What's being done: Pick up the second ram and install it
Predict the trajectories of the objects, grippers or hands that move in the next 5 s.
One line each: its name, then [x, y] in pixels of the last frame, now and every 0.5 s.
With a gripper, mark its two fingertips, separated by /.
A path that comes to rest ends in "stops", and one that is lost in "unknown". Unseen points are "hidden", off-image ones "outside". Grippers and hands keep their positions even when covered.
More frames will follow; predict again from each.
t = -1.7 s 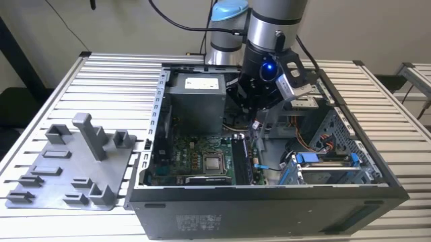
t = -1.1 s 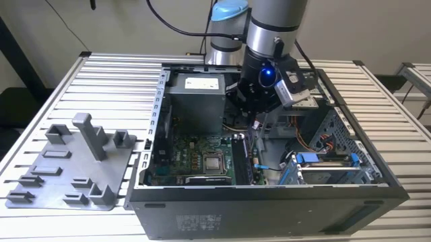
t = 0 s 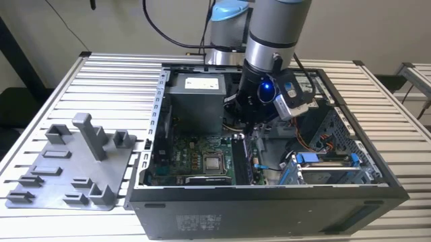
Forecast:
black RAM stick: [249, 140] [247, 143] [246, 145] [245, 148] [244, 150] [244, 152] [244, 154] [244, 155] stops
gripper: [249, 132]/[247, 132] [246, 135]/[244, 135] [245, 138]/[243, 138] [244, 141]/[243, 141] [243, 144]/[242, 144] [243, 147]/[242, 147] [243, 149]/[242, 149] [243, 150]/[242, 150] stops

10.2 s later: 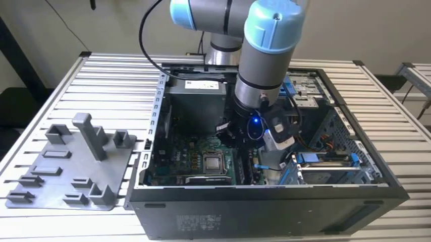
gripper: [243, 155]/[238, 155] [245, 155]/[237, 155] [246, 149]/[238, 149] [247, 147]/[239, 147] [244, 147]/[242, 147] stops

